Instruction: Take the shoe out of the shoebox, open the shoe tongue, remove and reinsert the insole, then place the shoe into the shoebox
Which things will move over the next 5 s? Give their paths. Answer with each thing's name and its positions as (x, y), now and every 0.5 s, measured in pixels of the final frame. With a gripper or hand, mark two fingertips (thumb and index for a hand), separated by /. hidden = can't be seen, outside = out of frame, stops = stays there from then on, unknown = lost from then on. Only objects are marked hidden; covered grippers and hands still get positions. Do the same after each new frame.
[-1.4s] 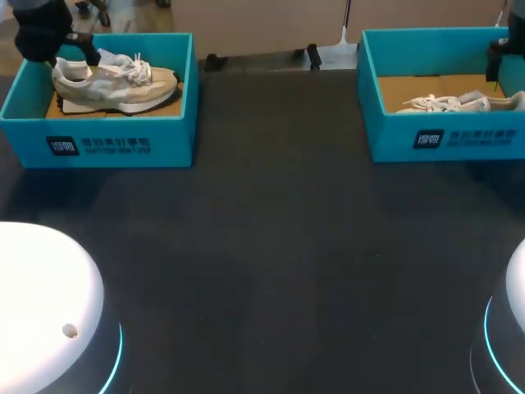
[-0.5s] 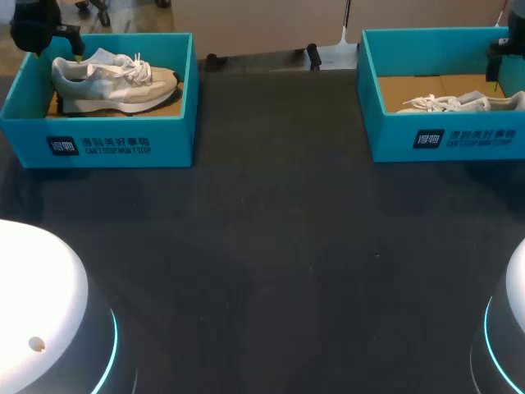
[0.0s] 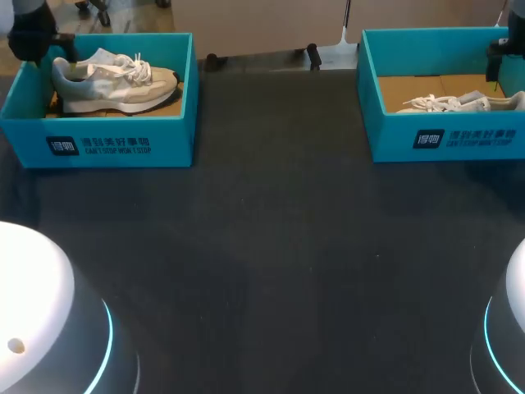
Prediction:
beige and white sneaker: (116, 85) (115, 83) (114, 82) (112, 78) (104, 62) (96, 46) (90, 34) (89, 37) (94, 43) (119, 57) (118, 60)
bystander's hand: outside outside outside outside outside outside (295, 21)/(306, 31) outside (17, 66)/(9, 83) outside outside
robot's left gripper: (73, 68)/(40, 66) (70, 75)/(44, 74) (73, 84)/(47, 84) (62, 87)/(56, 87) (58, 73)/(52, 72) (41, 51)/(35, 50) (28, 40)/(22, 39) (27, 43)/(20, 42) (27, 50)/(20, 50) (48, 64)/(41, 63) (46, 67)/(38, 67)

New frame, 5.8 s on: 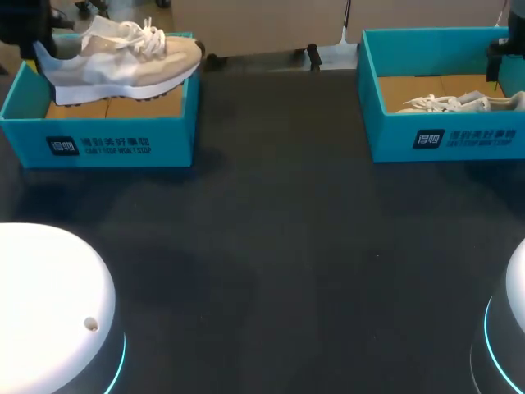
beige and white sneaker: (120, 64) (150, 95) (164, 107) (190, 127) (216, 147) (235, 163) (245, 173) (260, 183) (275, 193) (287, 202) (288, 211)
robot's left gripper: (48, 71)/(40, 71) (74, 99)/(66, 99) (85, 107)/(77, 106) (93, 115)/(84, 114) (120, 145)/(112, 144) (153, 174)/(144, 174) (153, 175)/(144, 174) (153, 175)/(144, 174) (182, 197)/(174, 197) (199, 202)/(190, 202) (201, 203)/(193, 202)

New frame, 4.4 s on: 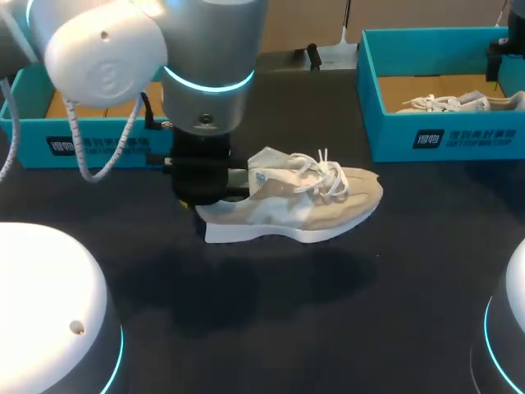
beige and white sneaker: (287, 200) (288, 209) (288, 218) (290, 231) (292, 239) stops
robot's left gripper: (197, 203)/(188, 203) (201, 202)/(193, 202) (202, 214)/(194, 214) (210, 231)/(202, 231) (216, 238)/(209, 238) (223, 240)/(209, 239) (241, 237)/(198, 234) (241, 214)/(196, 223) (218, 194)/(177, 219) (193, 193)/(159, 228) (188, 191)/(159, 231)

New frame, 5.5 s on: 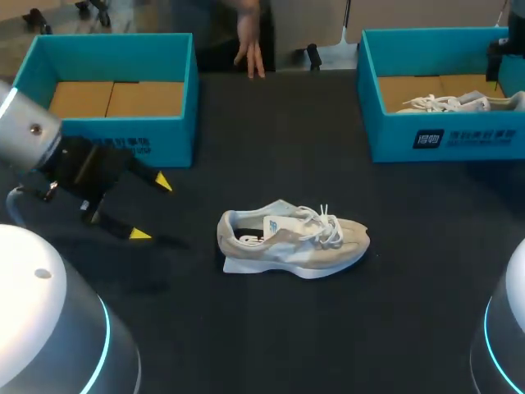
bystander's hand: (235, 64)/(251, 78) (220, 16)/(233, 25) (308, 12)/(313, 24) (209, 15)/(217, 23) outside outside outside (16, 56)/(13, 71) (31, 19)/(48, 31) (67, 22)/(79, 30) (85, 12)/(95, 23)
robot's left gripper: (167, 194)/(149, 236) (153, 202)/(144, 243) (149, 202)/(141, 242) (152, 203)/(147, 242) (162, 216)/(158, 254) (164, 229)/(161, 266) (164, 229)/(161, 266) (182, 221)/(180, 258) (208, 218)/(207, 253) (221, 224)/(220, 258) (230, 225)/(230, 260)

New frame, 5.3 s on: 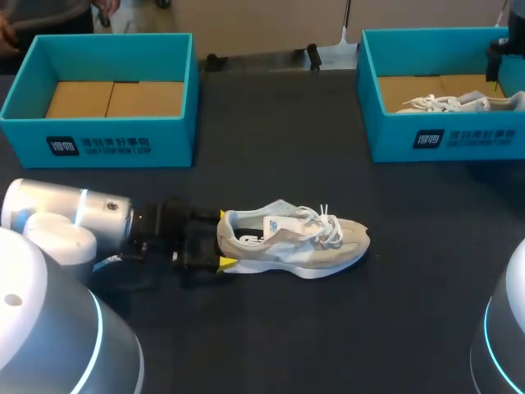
bystander's hand: (95, 7)/(105, 18) (90, 10)/(99, 20) (78, 15)/(87, 27) outside outside (14, 23)/(19, 34) (17, 55)/(12, 70) (16, 71)/(9, 87) (123, 39)/(125, 51) (231, 7)/(241, 16) (247, 58)/(262, 74)
robot's left gripper: (235, 226)/(236, 261) (242, 227)/(243, 262) (245, 231)/(247, 262) stops
robot's right gripper: (496, 90)/outside (496, 90)/outside (496, 90)/outside (496, 90)/outside (496, 90)/outside (494, 91)/outside (460, 92)/(506, 91) (410, 109)/(456, 107) (381, 124)/(427, 121) (380, 124)/(425, 120) (337, 164)/(384, 162)

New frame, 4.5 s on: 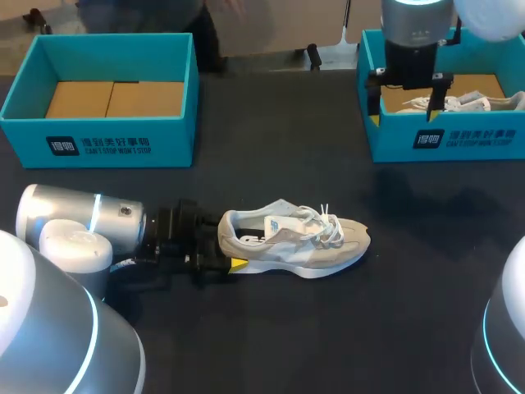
bystander's hand: (231, 7)/(241, 16) (247, 58)/(262, 74) (271, 78)/(281, 85) outside outside outside outside (290, 25)/(297, 30) outside outside outside
robot's right gripper: (380, 124)/(425, 120) (337, 164)/(384, 162) (290, 194)/(340, 196) (274, 199)/(323, 197) (275, 204)/(323, 201) (268, 220)/(314, 219) (267, 216)/(313, 215) (255, 226)/(300, 222) (252, 229)/(296, 223) (259, 237)/(301, 228) (276, 240)/(316, 227)

